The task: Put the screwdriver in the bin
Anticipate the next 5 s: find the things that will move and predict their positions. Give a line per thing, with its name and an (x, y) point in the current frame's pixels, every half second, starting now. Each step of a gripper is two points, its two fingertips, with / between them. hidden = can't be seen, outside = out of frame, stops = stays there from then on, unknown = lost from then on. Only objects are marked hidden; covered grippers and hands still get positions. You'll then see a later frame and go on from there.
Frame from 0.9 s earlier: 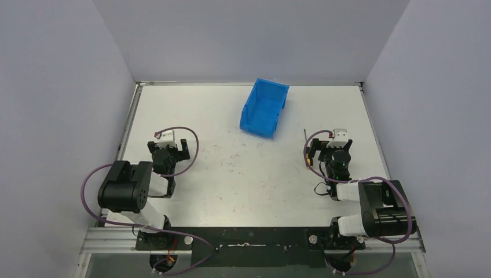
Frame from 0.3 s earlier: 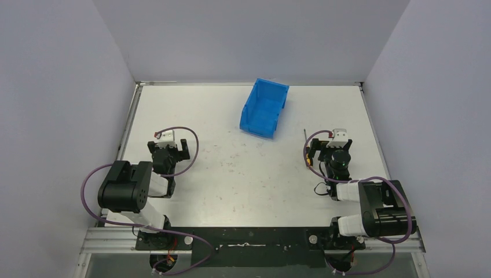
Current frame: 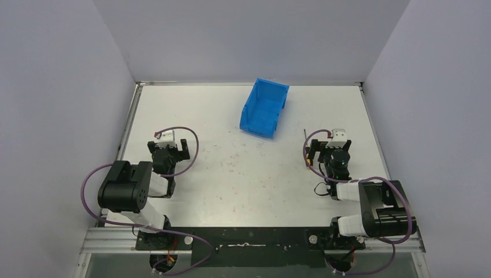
black and yellow screwdriver: (308, 150) (308, 150) (308, 150) (308, 150) (308, 150) (308, 150) (308, 150) (308, 150) (308, 150) (310, 136) (319, 99)
right gripper: (313, 144)/(350, 141) (317, 131)/(357, 128) (320, 117)/(364, 114) (322, 102)/(364, 100) (318, 97)/(358, 97) (309, 113)/(342, 113) (302, 137)/(327, 137) (302, 150)/(318, 150) (304, 152)/(314, 152) (308, 137)/(315, 137) (316, 99)/(324, 99)

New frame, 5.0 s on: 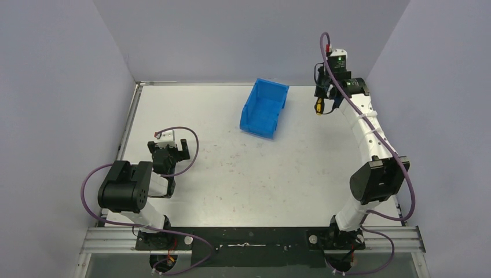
black and yellow screwdriver: (319, 96) (303, 91) (274, 92) (265, 95) (263, 105) (263, 114) stops
right gripper: (317, 96)/(325, 97) (300, 92)/(307, 92) (271, 92)/(278, 93) (261, 98)/(269, 98) (260, 107)/(268, 107) (259, 114)/(267, 114) (254, 112)/(273, 112) (251, 104)/(280, 104) (244, 89)/(279, 88) (248, 83)/(286, 79) (291, 72)/(331, 70)

